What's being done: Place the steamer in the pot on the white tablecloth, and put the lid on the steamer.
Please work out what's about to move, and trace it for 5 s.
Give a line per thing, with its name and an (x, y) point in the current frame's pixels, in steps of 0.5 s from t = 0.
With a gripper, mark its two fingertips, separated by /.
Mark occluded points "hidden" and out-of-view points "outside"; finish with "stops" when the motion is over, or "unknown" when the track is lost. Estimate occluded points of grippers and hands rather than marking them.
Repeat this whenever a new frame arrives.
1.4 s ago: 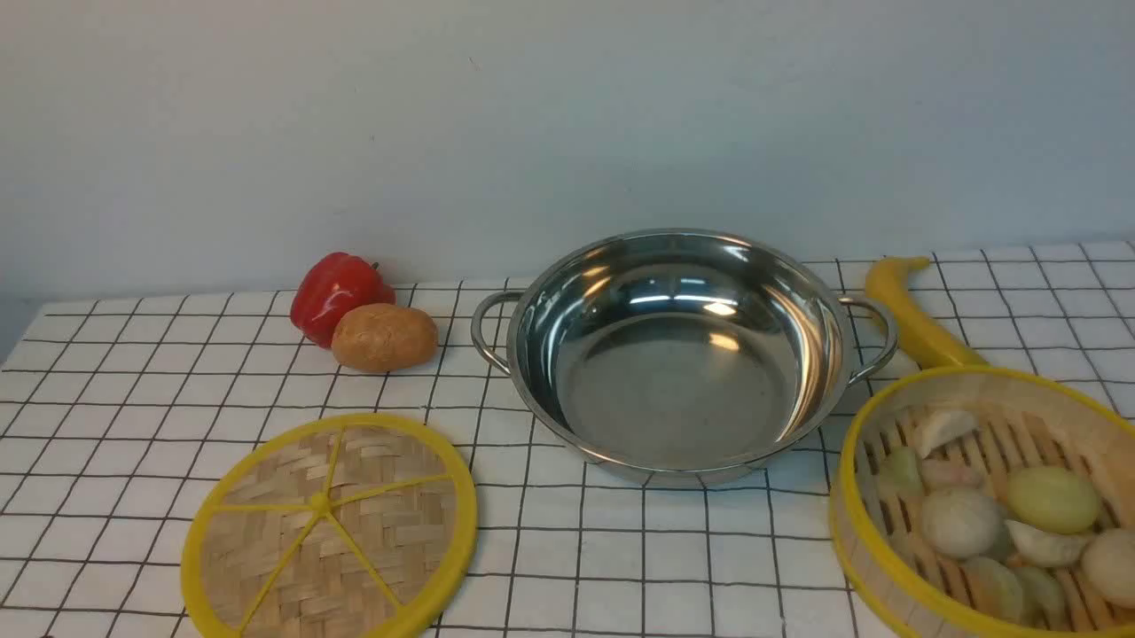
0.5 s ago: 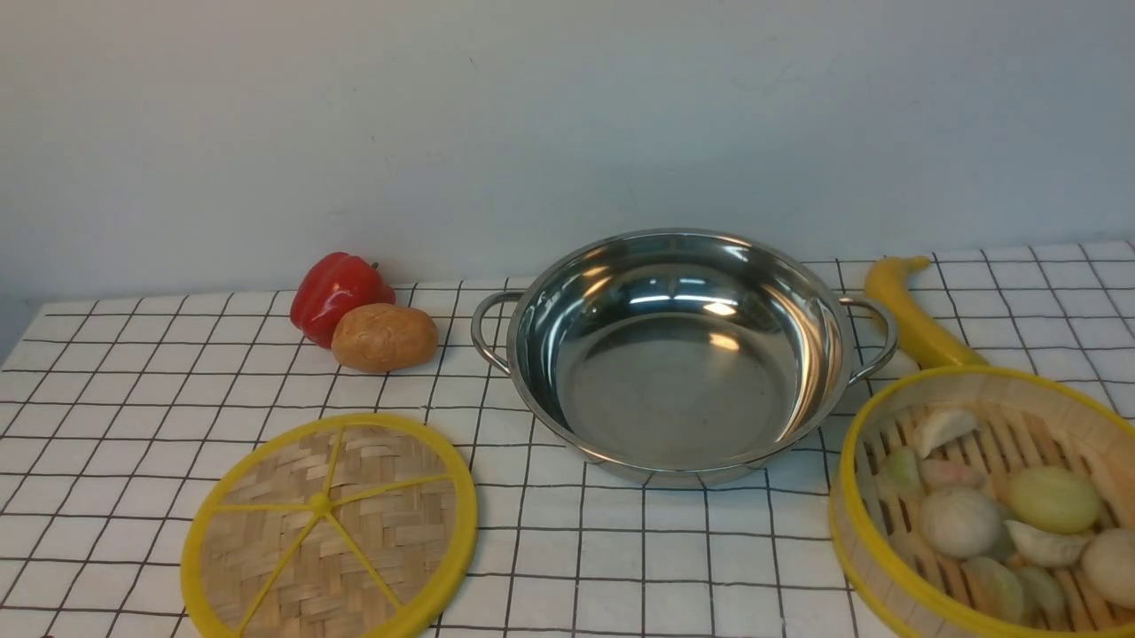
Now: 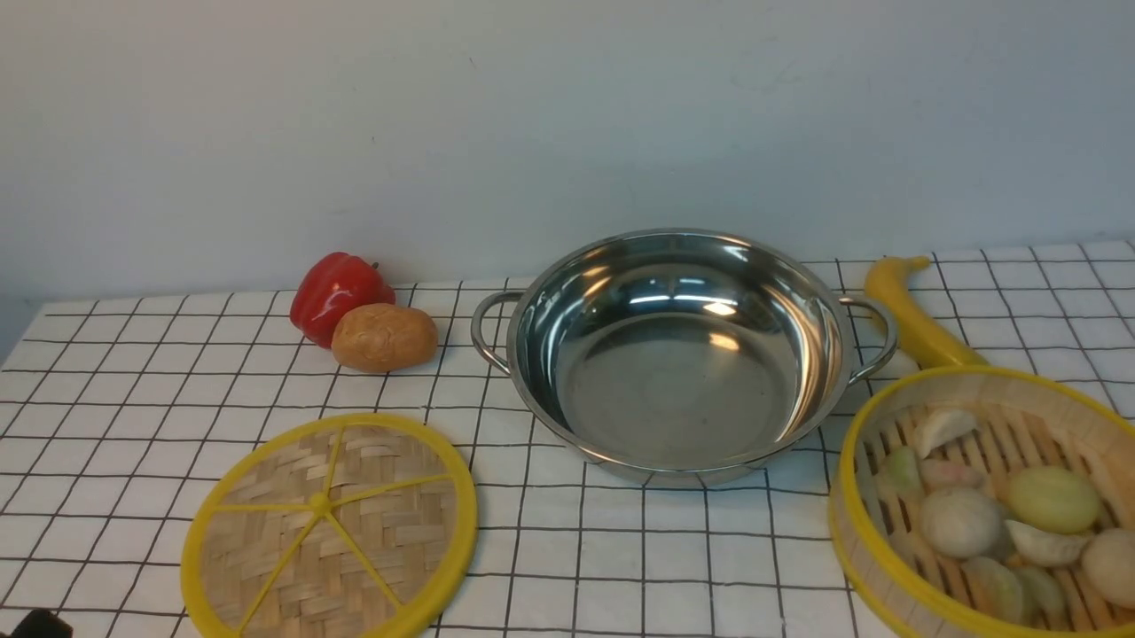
bamboo steamer with dumplings: (1007, 516) (1007, 516) (1007, 516) (1007, 516) (1007, 516) (1007, 516) (1007, 516) (1011, 518) (1015, 516) (1004, 479) (892, 342)
robot's left gripper: outside/(54, 636) (36, 628)/(55, 602) outside (30, 431)/(82, 421) (122, 492)/(166, 490) (139, 489)/(182, 485) (148, 479)/(191, 474) stops
robot's right gripper: outside outside outside outside outside outside outside outside outside outside (1031, 322)/(1041, 322)

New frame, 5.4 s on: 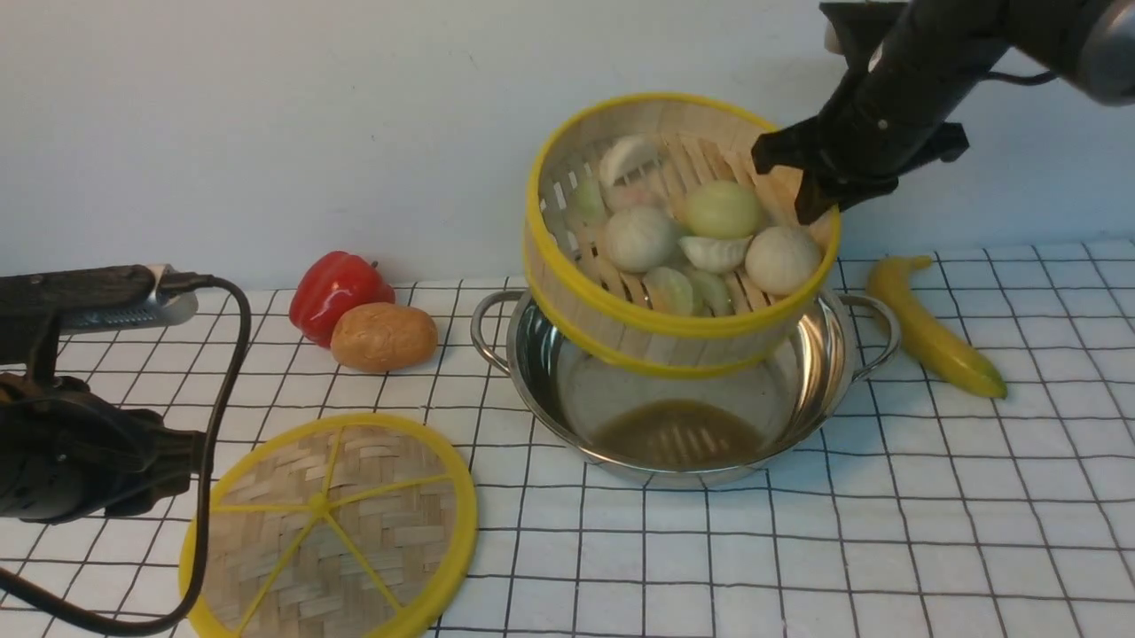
bamboo steamer with dumplings: (681, 236) (681, 283) (678, 316) (675, 335) (680, 345) stops
robot's left gripper: (147, 478)/(190, 475) (147, 477)/(190, 474) (147, 477)/(190, 474) (147, 476)/(190, 474) (147, 476)/(190, 474) (147, 476)/(190, 474) (159, 464)/(200, 460) (237, 447)/(273, 443) (319, 471)/(352, 476) (288, 472)/(322, 477) (299, 495)/(332, 499)
robot's right gripper: (803, 215)/(811, 215) (790, 252)/(798, 252) (777, 303)/(785, 303) (781, 303)/(789, 302) (787, 317)/(795, 316) (787, 329)/(798, 327) (764, 290)/(819, 286) (867, 22)/(945, 9) outside outside outside

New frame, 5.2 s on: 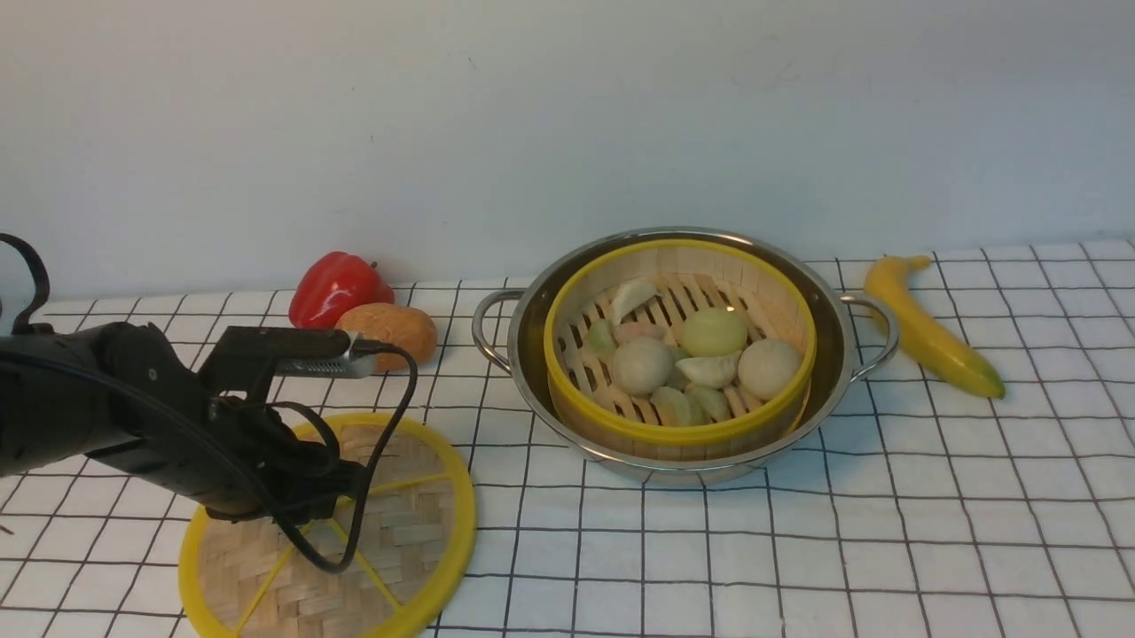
yellow-rimmed woven lid: (328, 535) (321, 530) (314, 305) (644, 296) (667, 317) (679, 330) stops
robot's left gripper: (306, 503)/(339, 505) (312, 498)/(329, 500) (288, 277)/(306, 281) (637, 248)/(652, 257) (665, 271)/(680, 280) (676, 278)/(690, 287) (678, 283)/(693, 292) (678, 283)/(692, 292) (676, 286)/(689, 295) (647, 270)/(696, 304) (569, 142)/(632, 186)

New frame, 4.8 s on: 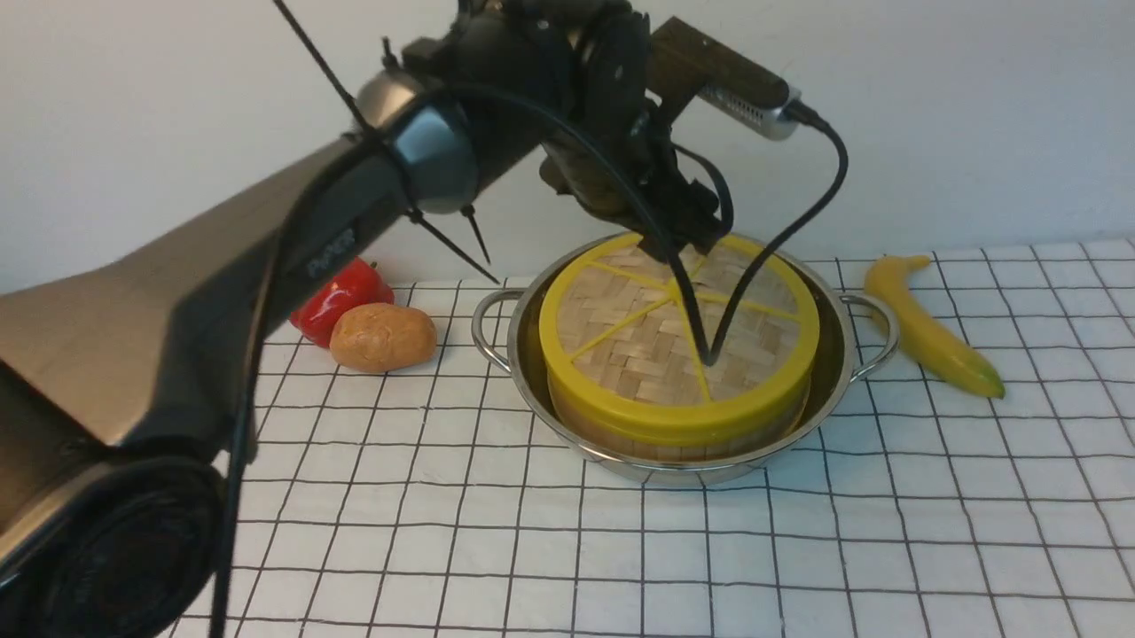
robot's left gripper: (613, 196)/(679, 242) (469, 13)/(495, 34) outside outside outside outside (20, 511)/(23, 512) (20, 510)/(23, 512) (18, 509)/(25, 512) stops

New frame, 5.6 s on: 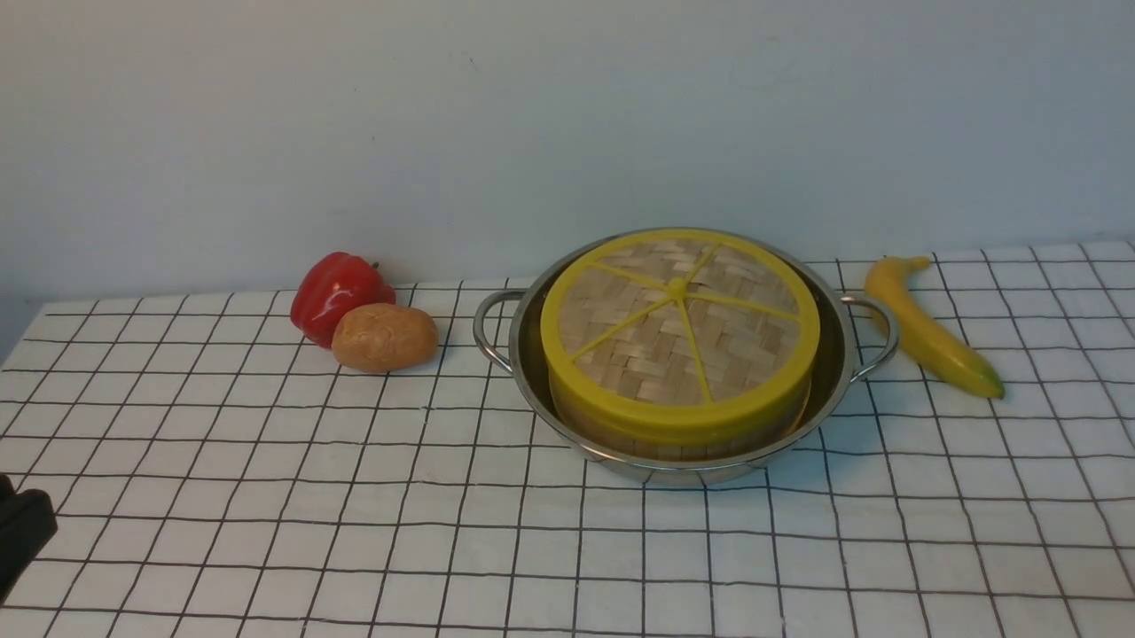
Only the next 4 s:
robot's left gripper: (8, 501)/(35, 514) (4, 500)/(38, 515) outside outside outside/(7, 596) outside/(45, 620) stops

